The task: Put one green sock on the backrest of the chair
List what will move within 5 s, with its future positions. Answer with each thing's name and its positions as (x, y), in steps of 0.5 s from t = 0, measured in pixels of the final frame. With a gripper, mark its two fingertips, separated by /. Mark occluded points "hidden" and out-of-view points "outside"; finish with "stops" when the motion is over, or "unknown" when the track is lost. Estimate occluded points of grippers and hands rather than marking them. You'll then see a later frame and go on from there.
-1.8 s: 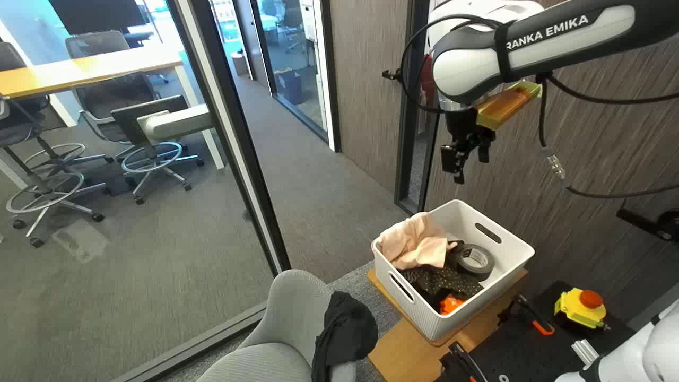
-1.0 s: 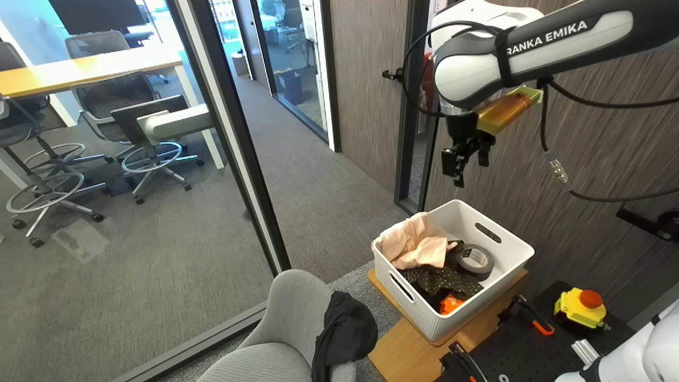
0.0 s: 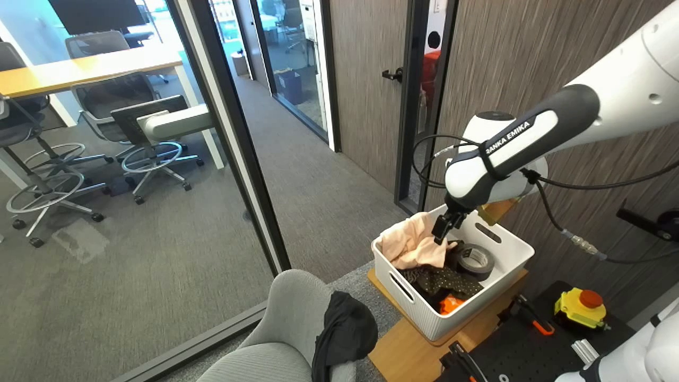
green polka-dot sock: (430, 274) (430, 274) (430, 274) (430, 274) (430, 274) (430, 274) (430, 274) (430, 274) (431, 275) (430, 272) (431, 255)
gripper: (455, 227)/(438, 242) (449, 250)/(436, 265) (449, 261)/(436, 277) (450, 265)/(436, 280) (449, 263)/(434, 277) (447, 263)/(432, 277) (446, 264)/(432, 278) (442, 269)/(434, 277) (439, 272)/(437, 274) (430, 270)/(428, 272) (419, 251)/(417, 252)

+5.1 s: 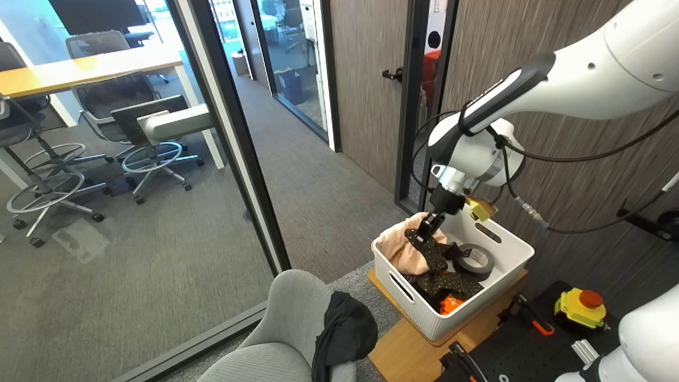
green polka-dot sock: (431, 253) (419, 249) (396, 243) (377, 242) (359, 241) (344, 251) (322, 255) (315, 272) (308, 285) (305, 294) (305, 296)
gripper: (418, 248)/(417, 249) (403, 231)/(402, 232) (375, 220)/(373, 221) (353, 220)/(352, 221) (336, 228)/(335, 230) (324, 235)/(324, 237) (319, 244)/(318, 245) (305, 264)/(305, 266) (285, 294)/(285, 296) (290, 309)/(289, 311) (289, 311)/(288, 313)

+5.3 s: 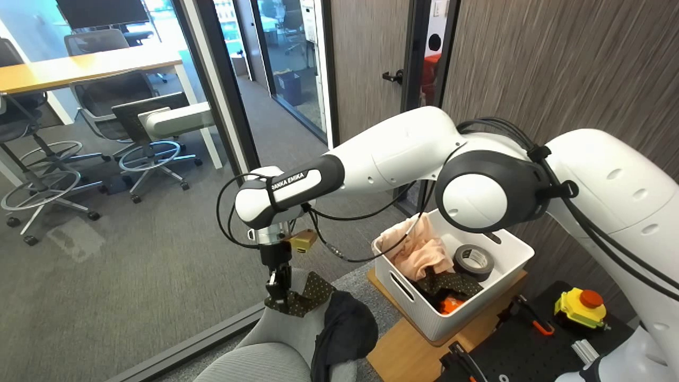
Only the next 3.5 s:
green polka-dot sock: (304, 296) (310, 314) stops
gripper: (286, 308)/(285, 310) (287, 300)/(281, 310) (296, 279)/(288, 296) (315, 247)/(307, 266) (337, 218)/(324, 239) (375, 205)/(353, 227) (435, 205)/(406, 227) (495, 203)/(468, 226)

